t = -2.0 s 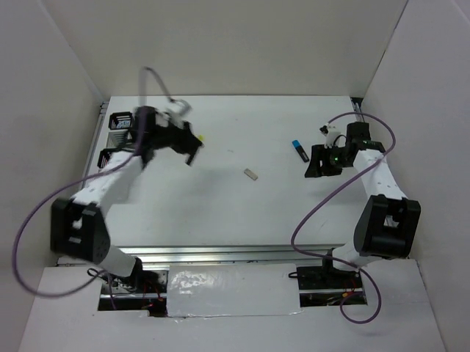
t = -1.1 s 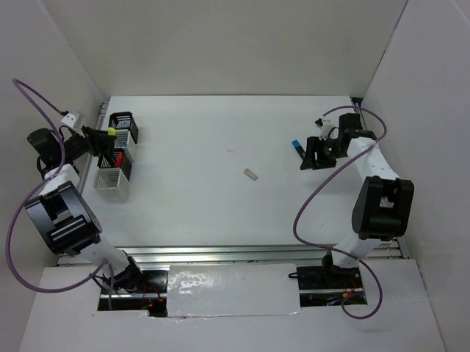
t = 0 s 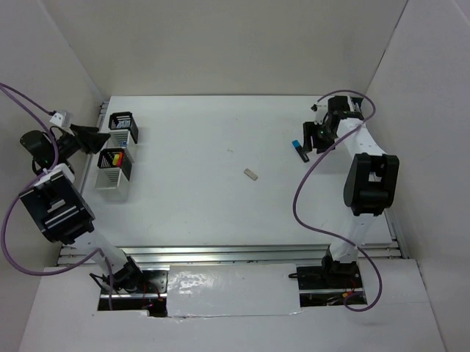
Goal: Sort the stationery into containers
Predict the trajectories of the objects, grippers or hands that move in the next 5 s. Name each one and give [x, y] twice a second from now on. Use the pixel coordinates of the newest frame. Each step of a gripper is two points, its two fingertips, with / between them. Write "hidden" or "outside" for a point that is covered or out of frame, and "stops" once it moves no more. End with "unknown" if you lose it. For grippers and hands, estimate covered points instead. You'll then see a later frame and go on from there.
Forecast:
blue-capped highlighter: [300, 151] [300, 151] [302, 152] [286, 149] [251, 159] [238, 167] [230, 167] [205, 160] [122, 134] [99, 139] [104, 147]
robot's left gripper: [98, 128]/[109, 133] [119, 117]/[131, 130] [124, 123]/[135, 134] [150, 122]/[157, 126] [206, 139]/[213, 142] [220, 155]/[226, 155] [226, 156]/[231, 155] [197, 148]/[200, 148] [104, 124]/[109, 125] [95, 128]/[99, 129] [97, 130]/[101, 131]
robot's right gripper: [303, 153]/[316, 152] [295, 149]/[307, 147] [300, 155]/[306, 154] [286, 154]/[291, 152] [247, 164]/[252, 161] [237, 170]/[242, 165] [232, 169]/[238, 165] [227, 171]/[242, 158] [240, 167]/[255, 157] [246, 167]/[260, 160] [246, 169]/[259, 163]

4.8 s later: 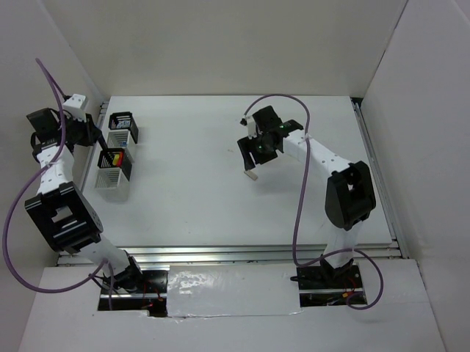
blue-capped highlighter: [104, 147] [104, 148] [108, 154] [113, 159] [114, 160] [114, 160] hidden [114, 160] stops
small beige eraser: [250, 175] [250, 175] [250, 175] [250, 175] [250, 175] [250, 174] [236, 173] [227, 183] [222, 195] [220, 198] [220, 199]
robot's left gripper: [97, 130]/[101, 131] [96, 133]/[100, 134] [101, 145]/[106, 145] [98, 143]/[113, 146] [98, 135]/[113, 139] [108, 134]/[122, 139] [171, 162]/[177, 174] [198, 179]/[200, 193] [205, 181]/[205, 194] [211, 187]/[209, 200] [216, 192]/[214, 201]
robot's right gripper: [246, 169]/[260, 163] [246, 169]/[259, 163] [250, 170]/[262, 165] [254, 175]/[264, 171] [250, 175]/[259, 171] [249, 175]/[252, 174] [237, 178]/[239, 176] [224, 184]/[226, 184] [219, 198]/[221, 197] stops

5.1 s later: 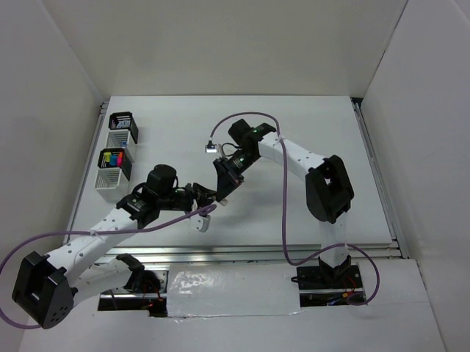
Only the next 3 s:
small beige eraser: [220, 199] [213, 198] hidden [106, 172] [103, 182] [108, 188] [110, 191]
robot's left gripper: [217, 193]/[215, 200] [210, 195]/[210, 198] [140, 173]/[141, 176] [90, 168]/[92, 170] [95, 175]/[96, 177] [99, 166]/[103, 173] [101, 133]/[116, 151]
robot's right gripper: [217, 200]/[218, 200] [218, 200]/[224, 197] [254, 164]/[263, 163] [254, 172]/[263, 171] [255, 174]/[264, 173] [257, 176]/[265, 175] [260, 173]/[270, 172]

